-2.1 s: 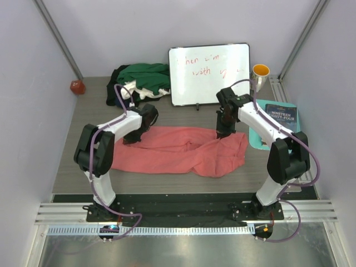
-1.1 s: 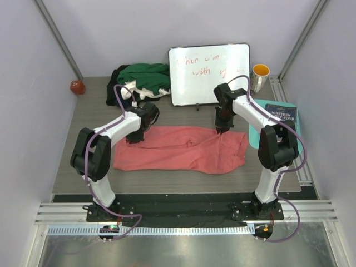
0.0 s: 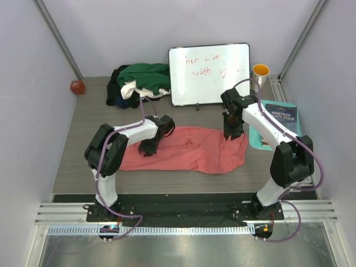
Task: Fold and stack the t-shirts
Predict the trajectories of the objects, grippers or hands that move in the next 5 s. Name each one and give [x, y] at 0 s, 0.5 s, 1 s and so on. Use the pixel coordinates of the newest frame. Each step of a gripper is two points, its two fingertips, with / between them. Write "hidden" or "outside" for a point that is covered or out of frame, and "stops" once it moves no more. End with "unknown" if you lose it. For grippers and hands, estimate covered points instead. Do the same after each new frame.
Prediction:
robot's right gripper: [227, 139]/[231, 139] [225, 156]/[229, 155] [223, 161]/[228, 160] [225, 161]/[225, 161] [230, 155]/[230, 155] [237, 154]/[237, 154] [243, 163]/[244, 163] [240, 154]/[244, 156] [232, 156]/[241, 158] [228, 161]/[237, 162] [235, 164]/[235, 164]

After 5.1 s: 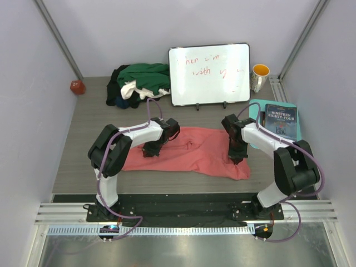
robot's left gripper: [145, 156]/[145, 156] [145, 156]/[145, 156] [145, 156]/[146, 156] [144, 152]/[148, 154] [144, 152]/[148, 155] [144, 153]/[148, 155] [143, 153]/[147, 155] [141, 154]/[143, 155] [137, 148]/[144, 151] [138, 149]/[143, 153] [141, 152]/[141, 152]
robot's right gripper: [236, 163]/[236, 163] [240, 171]/[243, 172] [239, 160]/[244, 161] [229, 150]/[235, 150] [225, 146]/[229, 146] [229, 146]/[229, 146] [233, 141]/[233, 141] [231, 134]/[231, 134] [229, 135]/[229, 135] stops

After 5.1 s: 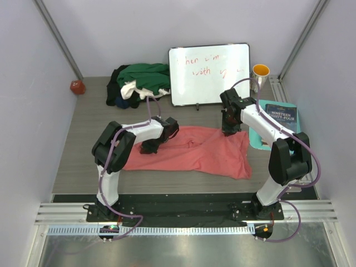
robot's left gripper: [141, 152]/[141, 152] [136, 147]/[142, 151] [139, 147]/[142, 149] [141, 150]/[141, 150] [140, 150]/[140, 150] [137, 148]/[140, 149] [133, 143]/[139, 146] [124, 140]/[130, 141] [138, 146]/[138, 146] [139, 154]/[139, 154] [144, 164]/[144, 164]
robot's right gripper: [227, 135]/[227, 135] [227, 137]/[227, 137] [226, 137]/[226, 137] [226, 137]/[226, 137] [231, 128]/[231, 128] [225, 140]/[228, 140] [229, 137]/[233, 137] [229, 123]/[231, 123] [228, 145]/[228, 145] [227, 150]/[227, 150] [225, 142]/[225, 142]

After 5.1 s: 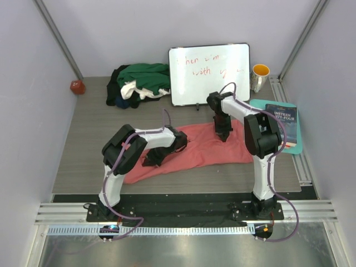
coral red t-shirt: [190, 149] [183, 153] [180, 156] [179, 158] [179, 159] [179, 160] [178, 162] [176, 164] [170, 165] [164, 166] [161, 165]
robot's left gripper: [144, 165]/[144, 165] [152, 177]/[152, 177] [157, 184]/[157, 184] [164, 188]/[164, 188] [174, 179]/[177, 183] [169, 163]/[174, 167] [174, 173]/[174, 173] [174, 181]/[174, 181] [178, 190]/[178, 190] [181, 186]/[181, 186] [182, 178]/[182, 178]
robot's right gripper: [224, 141]/[224, 141] [217, 130]/[217, 130] [210, 123]/[210, 123] [206, 120]/[206, 120] [206, 121]/[208, 121] [215, 115]/[218, 115] [219, 131]/[219, 131] [208, 133]/[208, 133] [183, 133]/[183, 133] [172, 129]/[172, 129] [169, 126]/[170, 125]

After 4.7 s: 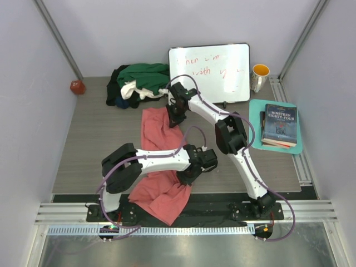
robot's left gripper: [182, 183]/[182, 183] [182, 174]/[182, 174] [175, 164]/[175, 164] [175, 163]/[176, 163] [158, 145]/[171, 147] [135, 161]/[148, 161] [135, 172]/[147, 170] [134, 183]/[147, 179] [133, 187]/[146, 182] [130, 190]/[144, 184] [132, 189]/[144, 184]
robot's right gripper: [170, 128]/[171, 127] [169, 124]/[170, 124] [170, 121]/[172, 121] [169, 116]/[172, 116] [172, 104]/[175, 104] [185, 148]/[188, 148] [183, 172]/[186, 172] [187, 185]/[193, 184] [184, 195]/[190, 195] [181, 200]/[187, 199] [177, 201]/[183, 200]

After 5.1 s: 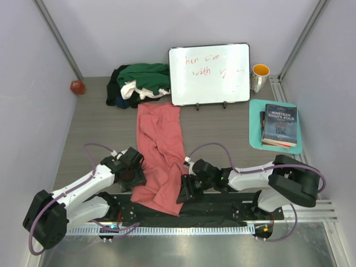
coral red t-shirt: [161, 160] [161, 160] [161, 159] [160, 159] [160, 157] [160, 148] [160, 141] stops
robot's left gripper: [132, 189]/[144, 184] [142, 188]/[142, 188] [144, 185]/[144, 185] [141, 184]/[141, 184] [142, 183]/[142, 183] [142, 164]/[142, 164] [141, 155]/[141, 155] [140, 151]/[140, 151] [141, 148]/[141, 148] [137, 147]/[140, 146] [134, 138]/[137, 137]
robot's right gripper: [177, 202]/[182, 202] [178, 206]/[179, 206] [179, 202]/[179, 202] [180, 201]/[181, 201] [181, 198]/[181, 198] [177, 178]/[177, 178] [179, 158]/[179, 158] [178, 156]/[178, 156] [177, 152]/[178, 152] [174, 144]/[177, 144] [173, 134]/[175, 135]

